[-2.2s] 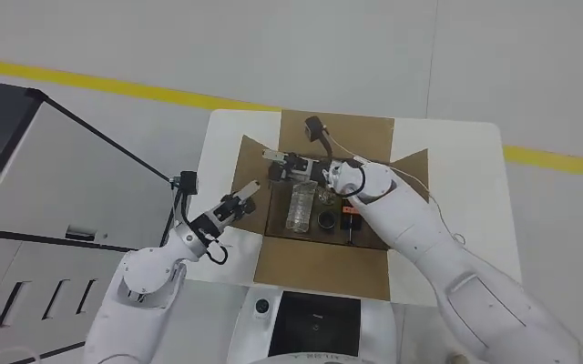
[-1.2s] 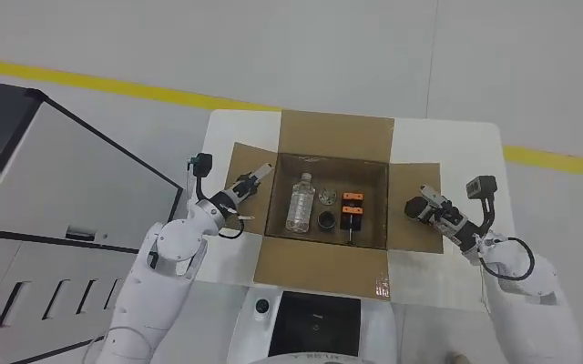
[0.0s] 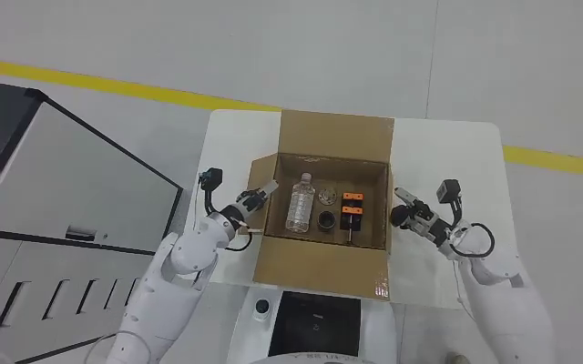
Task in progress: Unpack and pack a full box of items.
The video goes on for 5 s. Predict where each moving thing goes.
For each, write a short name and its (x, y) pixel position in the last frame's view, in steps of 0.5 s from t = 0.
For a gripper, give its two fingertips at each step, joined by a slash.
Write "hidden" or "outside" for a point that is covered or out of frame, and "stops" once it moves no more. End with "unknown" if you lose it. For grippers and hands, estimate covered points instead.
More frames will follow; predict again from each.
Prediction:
robot's left gripper: (252, 198)/(278, 180) (255, 175)/(271, 154) (280, 172)/(286, 148) (281, 173)/(287, 149) (307, 182)/(296, 149) (300, 173)/(322, 158) (294, 174)/(338, 179) (225, 146)/(276, 141) (185, 162)/(229, 148) stops
robot's right gripper: (397, 187)/(388, 212) (437, 174)/(418, 195) (455, 168)/(434, 177) (455, 168)/(434, 177) (455, 168)/(434, 177) (541, 156)/(495, 163) (548, 167)/(506, 173) (409, 137)/(390, 157) (347, 157)/(353, 175) (312, 161)/(344, 184) (290, 171)/(328, 191)

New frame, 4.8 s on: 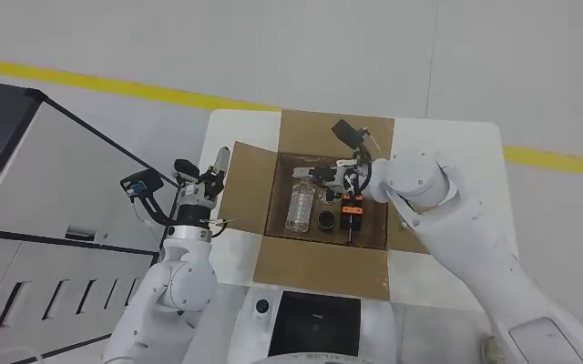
robot's right gripper: (290, 171)/(328, 191) (290, 171)/(328, 191) (283, 171)/(324, 186) (269, 186)/(320, 198) (265, 186)/(318, 196) (270, 188)/(321, 195) (268, 188)/(315, 200) (270, 192)/(315, 203) (277, 196)/(314, 206) (280, 199)/(311, 205) (285, 201)/(313, 205)

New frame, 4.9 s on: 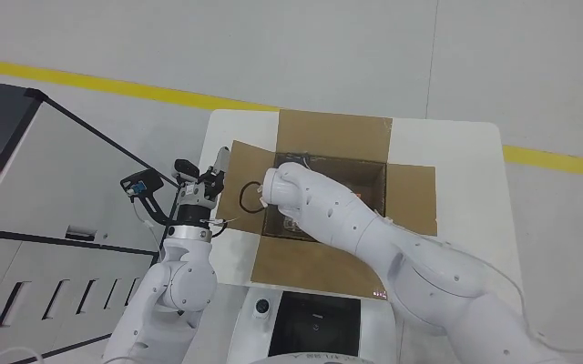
robot's right gripper: (282, 200)/(315, 205) (286, 203)/(309, 207) (289, 204)/(312, 208) (289, 208)/(318, 214) (287, 211)/(318, 218) (289, 212)/(316, 218) (284, 203)/(309, 208) (286, 208)/(310, 214) (287, 209)/(311, 215) (279, 205)/(319, 216) (281, 205)/(317, 216)

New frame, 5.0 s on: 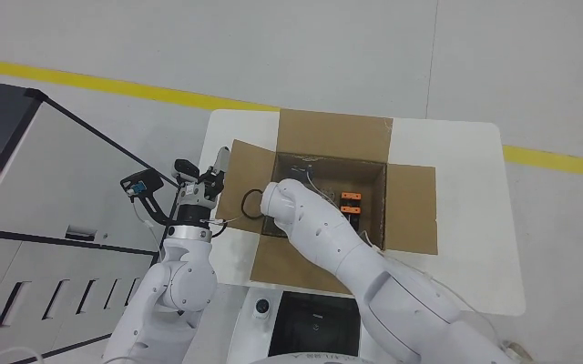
clear plastic bottle: hidden hidden hidden hidden hidden hidden (296, 199) (294, 195) (310, 187) (330, 178) (358, 171)
robot's right gripper: (281, 205)/(317, 216) (282, 206)/(318, 218) (284, 208)/(317, 219) (284, 209)/(318, 221) (282, 206)/(319, 219) (280, 205)/(313, 215) (282, 203)/(306, 211) (279, 200)/(303, 207) (275, 195)/(301, 201) (286, 184)/(314, 192) (334, 175)/(369, 181)

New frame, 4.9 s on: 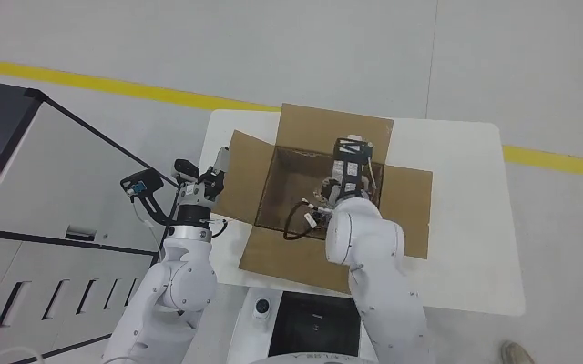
clear plastic bottle: (346, 170) (406, 174) (410, 173) (563, 142) (543, 157) (523, 172) (505, 184) (489, 194) (470, 192) (460, 195) (460, 196)
robot's right gripper: (324, 178)/(357, 184) (377, 179)/(414, 188) (382, 177)/(419, 185) (522, 133)/(577, 142) (533, 139)/outside (500, 154)/(547, 160) (483, 165)/(526, 171) (466, 182)/(500, 189) (445, 181)/(476, 186) (438, 187)/(468, 192) (437, 191)/(471, 196)

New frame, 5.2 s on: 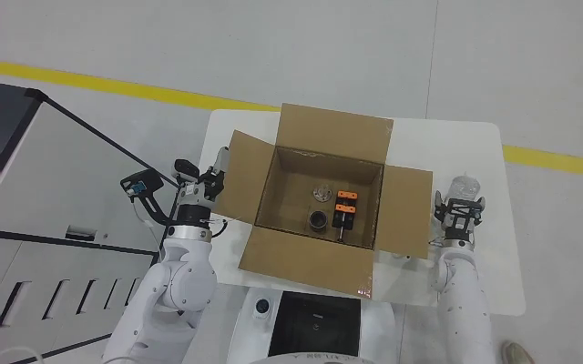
clear plastic bottle: (462, 195) (445, 172) stops
robot's right gripper: (433, 192)/(481, 199) (432, 192)/(485, 201) (445, 185)/(500, 196) (454, 164)/(510, 175) (539, 124)/outside (408, 159)/(481, 125) (418, 181)/(495, 147) (300, 213)/(336, 163) (309, 219)/(336, 195) (314, 214)/(335, 200) (312, 219)/(330, 209)

